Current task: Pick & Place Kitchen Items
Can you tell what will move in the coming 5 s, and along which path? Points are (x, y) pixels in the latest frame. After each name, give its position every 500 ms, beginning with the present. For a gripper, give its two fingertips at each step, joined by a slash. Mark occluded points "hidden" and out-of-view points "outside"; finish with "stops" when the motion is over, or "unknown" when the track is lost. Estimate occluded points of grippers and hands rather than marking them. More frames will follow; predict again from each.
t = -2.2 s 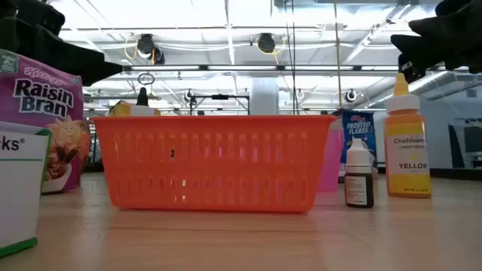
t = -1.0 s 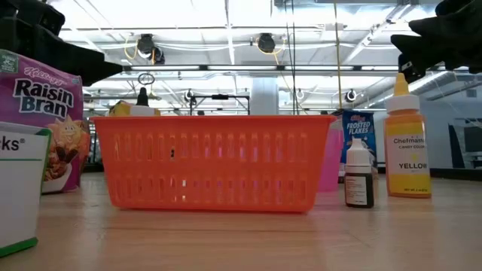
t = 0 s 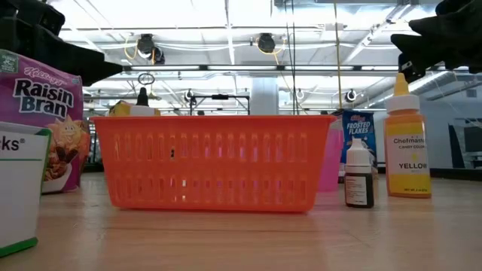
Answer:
robot's right gripper: (408, 35)/(393, 46) (382, 58)/(374, 66) (364, 76)/(364, 82) (361, 89)/(363, 91) (364, 105)/(366, 106) (368, 124)/(369, 123) (362, 124)/(364, 122) (357, 119)/(355, 118) (358, 130)/(353, 129) (357, 130)/(354, 130) (355, 128)/(354, 128)

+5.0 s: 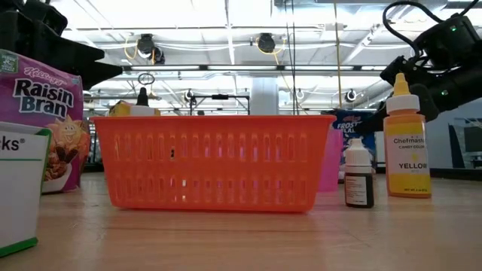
blue Frosted Flakes cereal bag: (352, 145) (331, 112) (304, 103) (283, 111) (280, 118) (279, 124) (279, 130) (278, 135) (277, 138) (278, 140) (278, 144)
robot's left gripper: (121, 68)/(103, 53) (122, 62)/(103, 45) (122, 64)/(108, 48) (123, 69)/(116, 55) stops
robot's right gripper: (355, 129)/(354, 129) (339, 92)/(339, 94) (311, 84)/(313, 86) (290, 93)/(294, 95) (286, 102)/(291, 104) (285, 110)/(290, 111) (285, 111)/(290, 113) (283, 119)/(288, 120) (282, 119)/(288, 120) (281, 119)/(290, 121) (284, 113)/(292, 112)

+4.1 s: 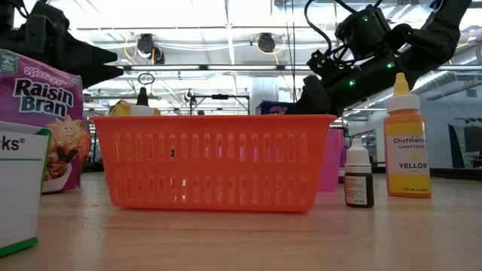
blue Frosted Flakes cereal bag: (277, 138) (278, 141) (278, 145) stops
robot's right gripper: (282, 119)/(289, 120) (281, 118)/(289, 119) (290, 111)/(299, 110) (314, 119)/(323, 115) (335, 132)/(345, 126) (348, 143)/(362, 136) (339, 142)/(357, 136) (331, 138)/(349, 135) (324, 141)/(341, 139) (326, 138)/(337, 138) (325, 130)/(336, 130)

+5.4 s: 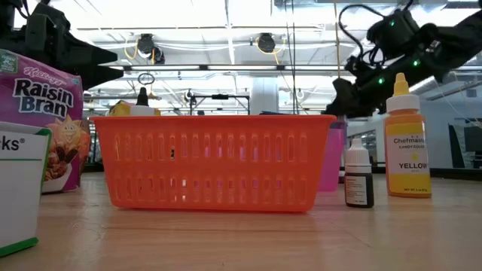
small purple and blue jar: (337, 131) (312, 112) (280, 101) (247, 108) (237, 121) hidden hidden hidden hidden hidden hidden
robot's right gripper: (324, 113)/(333, 115) (305, 86)/(314, 88) (269, 88)/(278, 90) (237, 91)/(246, 93) (229, 105)/(239, 108) (226, 112)/(235, 114) (226, 126)/(236, 128) (228, 131)/(237, 134) (227, 131)/(238, 134) (226, 129)/(238, 132) (228, 118)/(241, 121)

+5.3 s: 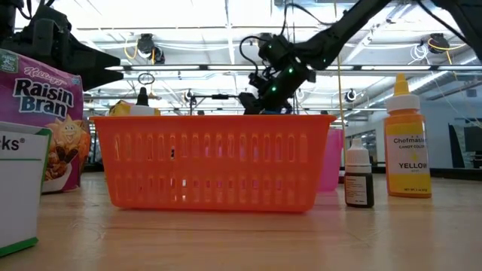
robot's right gripper: (244, 123)/(258, 122) (264, 130)/(279, 126) (278, 145)/(293, 140) (278, 140)/(293, 137) (283, 140)/(299, 136) (285, 146)/(302, 144) (283, 149)/(300, 148) (290, 152)/(303, 152) (288, 143)/(300, 144) (272, 112)/(283, 117) (261, 100)/(271, 105)

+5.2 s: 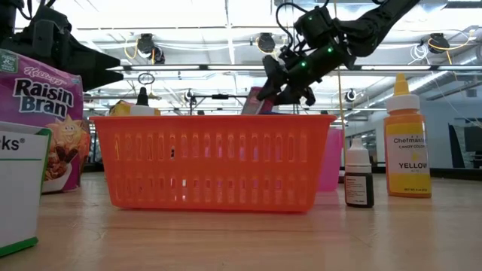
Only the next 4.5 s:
small red box: (256, 109) (244, 111) (230, 120) hidden hidden hidden hidden hidden hidden hidden
robot's left gripper: (123, 75)/(119, 62) (123, 75)/(119, 62) (123, 75)/(119, 62) (123, 76)/(119, 63) (123, 75)/(119, 63) (123, 75)/(119, 63) (123, 75)/(119, 63) (123, 76)/(119, 64) (123, 76)/(120, 64) (114, 89)/(123, 76)
robot's right gripper: (258, 96)/(268, 102) (248, 97)/(257, 102) (231, 107)/(240, 112) (230, 127)/(240, 130) (231, 129)/(240, 131) (230, 127)/(239, 129) (226, 133)/(234, 134) (225, 143)/(234, 144) (224, 142)/(236, 143) (227, 122)/(238, 123)

